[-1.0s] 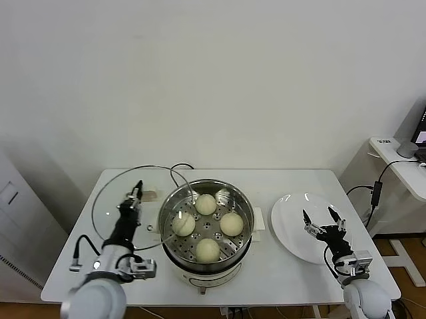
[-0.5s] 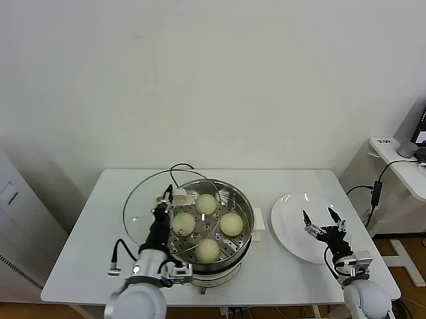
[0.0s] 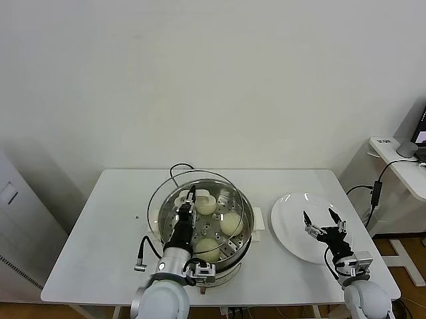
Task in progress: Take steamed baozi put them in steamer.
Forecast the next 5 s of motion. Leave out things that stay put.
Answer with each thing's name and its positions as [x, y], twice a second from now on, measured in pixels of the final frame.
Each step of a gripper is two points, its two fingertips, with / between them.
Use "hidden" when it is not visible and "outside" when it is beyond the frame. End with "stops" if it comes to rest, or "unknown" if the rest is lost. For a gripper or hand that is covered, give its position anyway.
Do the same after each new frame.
glass lid with cream handle: [195, 211] [199, 215] [203, 218] [206, 220] stops
robot's left gripper: [192, 187]/[192, 188] [202, 189]/[202, 191] [204, 193]/[204, 195] [205, 196]/[206, 197] [205, 198]/[205, 199] [203, 198]/[207, 212] [154, 164]/[181, 183] [105, 185]/[133, 188] [100, 205]/[127, 205] [96, 214]/[122, 212] [94, 216]/[120, 214]

